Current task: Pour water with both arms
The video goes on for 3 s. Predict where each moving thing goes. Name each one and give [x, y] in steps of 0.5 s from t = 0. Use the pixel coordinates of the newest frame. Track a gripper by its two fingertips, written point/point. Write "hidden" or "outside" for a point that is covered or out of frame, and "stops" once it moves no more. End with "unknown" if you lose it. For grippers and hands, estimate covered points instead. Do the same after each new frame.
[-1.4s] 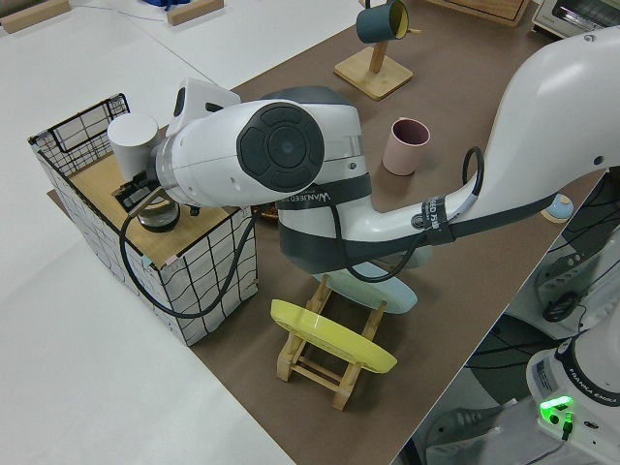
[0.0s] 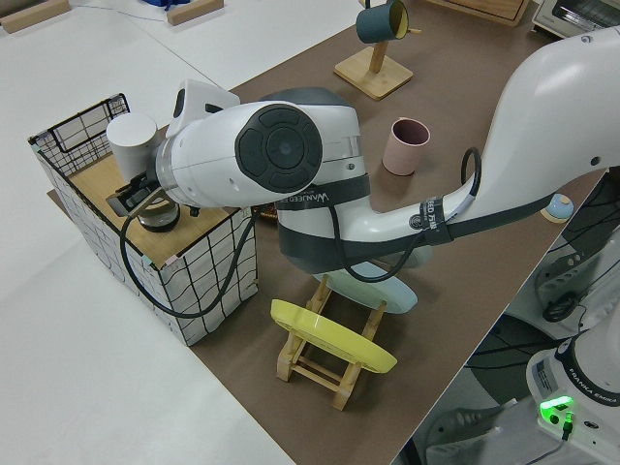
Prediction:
robot's left gripper: [166, 162]/[121, 193] [170, 162]/[117, 193] [190, 155]/[137, 187] [222, 163]/[169, 200] [277, 137]/[235, 180] [336, 65]/[306, 104] [372, 40]/[343, 64]

